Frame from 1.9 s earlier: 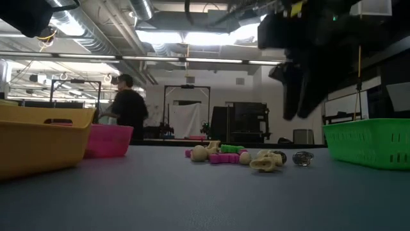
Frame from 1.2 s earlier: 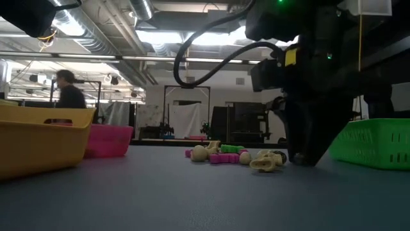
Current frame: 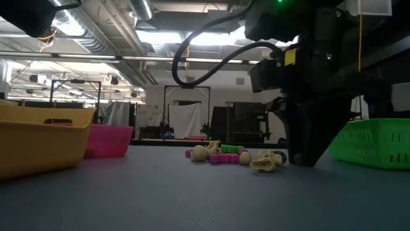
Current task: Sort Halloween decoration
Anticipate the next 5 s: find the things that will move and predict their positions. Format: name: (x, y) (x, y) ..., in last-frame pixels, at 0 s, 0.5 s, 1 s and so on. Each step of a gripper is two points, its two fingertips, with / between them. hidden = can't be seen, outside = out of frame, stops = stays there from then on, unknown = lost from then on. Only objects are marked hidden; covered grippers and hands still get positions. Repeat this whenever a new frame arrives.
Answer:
silver skull: (302, 158) (301, 158) (228, 93) hidden hidden hidden hidden hidden hidden hidden hidden
robot's right gripper: (304, 169)/(293, 166) (301, 169)/(295, 167) (247, 118)/(243, 119) (120, 16)/(121, 24) (60, 15)/(65, 24) (31, 22)/(42, 36) (32, 35)/(52, 59) (127, 56)/(126, 68) (216, 132)/(204, 126) (218, 139)/(206, 137) (214, 148)/(208, 144)

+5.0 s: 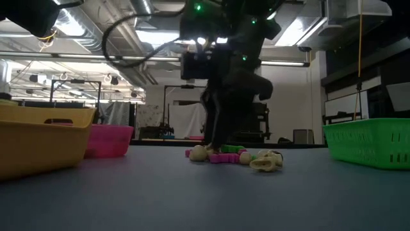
beige skull: (212, 150) (211, 151) (211, 151) (211, 151) (227, 120) (282, 99) (346, 83) (381, 103) (379, 109) hidden hidden
robot's left gripper: outside outside outside outside outside outside (20, 55)/(27, 24) (167, 48)/(173, 20) (197, 97)/(203, 84) (205, 94)/(206, 88) (222, 69)/(221, 65)
robot's right gripper: (214, 148)/(208, 144) (211, 156)/(207, 152) (213, 157)/(211, 155) (213, 155)/(211, 154) (233, 124)/(230, 125) (283, 98)/(277, 101) (364, 88)/(353, 91) (395, 111)/(382, 112) (390, 115)/(377, 116) (397, 115)/(369, 116) (398, 115)/(368, 116)

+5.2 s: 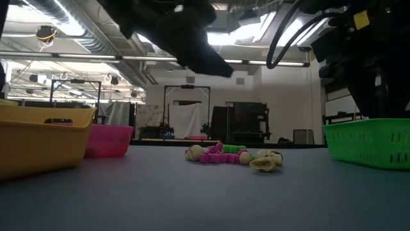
pink toy piece: (190, 153) (190, 153) (190, 153) hidden hidden hidden (189, 138) (163, 94) hidden hidden hidden
robot's left gripper: (232, 76)/(231, 72) (209, 120)/(203, 119) (200, 147)/(189, 149) (193, 158)/(183, 160) (189, 160)/(184, 161) (188, 160)/(185, 161) (189, 143)/(187, 144) (170, 97)/(169, 96) (23, 54)/(18, 49) outside outside
robot's right gripper: (397, 115)/(368, 117) (394, 115)/(364, 117) (392, 115)/(363, 117) (389, 115)/(361, 117) (389, 115)/(361, 117) (389, 115)/(361, 117) (389, 115)/(361, 117) (384, 114)/(356, 117) (384, 114)/(356, 117) (369, 94)/(342, 100) (315, 71)/(290, 78)

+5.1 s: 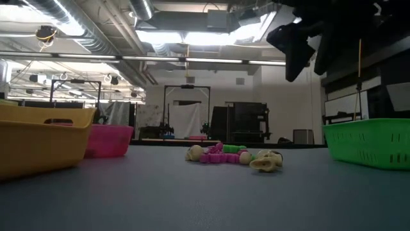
silver skull: (275, 158) (275, 158) (274, 158) (274, 158) (273, 158) (272, 158) hidden hidden (257, 132) hidden hidden
small beige skull: (245, 158) (245, 158) (245, 158) (241, 158) (234, 158) (227, 158) stops
green toy piece: (256, 159) (256, 159) (256, 159) (254, 159) (249, 160) (245, 160) stops
robot's right gripper: (315, 75)/(289, 81) (300, 104)/(275, 106) (293, 157)/(269, 152) (283, 168)/(262, 159) (273, 164)/(252, 157) (277, 166)/(256, 159) (268, 163)/(260, 159) (267, 162)/(261, 160) (245, 115)/(239, 115) (141, 10)/(140, 16) (66, 24)/(70, 30)

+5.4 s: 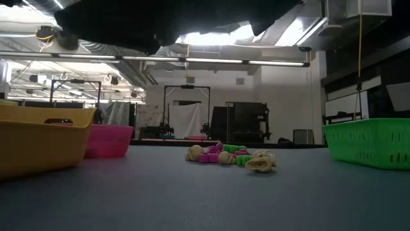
beige skull: (195, 153) (195, 153) (195, 153) (195, 153) (195, 153) (195, 153) (195, 153) (195, 153) (193, 153) (198, 144) (226, 99)
robot's left gripper: outside outside (105, 47)/(106, 27) (205, 51)/(205, 41) (208, 109)/(201, 108) (201, 146)/(191, 150) (208, 142)/(194, 148) (203, 158)/(189, 164) (198, 161)/(191, 164) (198, 157)/(194, 159) (240, 96)/(239, 94)
robot's right gripper: (61, 23)/(68, 33) (74, 26)/(83, 39) (196, 7)/(185, 16) (282, 13)/(265, 26) (313, 61)/(300, 69) (312, 62)/(300, 71) (311, 61)/(299, 70) (311, 61)/(298, 70) (311, 61)/(298, 70) (313, 59)/(299, 69) (289, 48)/(270, 58)

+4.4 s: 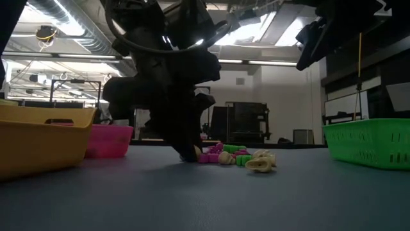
beige skull: (192, 153) (220, 110) (250, 57) (269, 24) (276, 11) (276, 10) (276, 9) (276, 8) (303, 32) (337, 63) (372, 93)
robot's left gripper: (198, 160)/(193, 162) (230, 111)/(229, 110) (260, 59)/(260, 52) (280, 23)/(280, 13) (287, 10)/outside (287, 6)/outside (287, 6)/outside (289, 6)/outside (287, 20)/outside (282, 29)/outside (278, 38)/(281, 10)
robot's right gripper: (312, 61)/(298, 69) (296, 49)/(278, 61) (293, 27)/(266, 30) (281, 22)/(258, 17) (276, 14)/(253, 7) (271, 14)/(259, 9) (270, 14)/(260, 10) (272, 11)/(262, 8) (279, 28)/(268, 25) (342, 96)/(329, 94) (382, 107)/(365, 107)

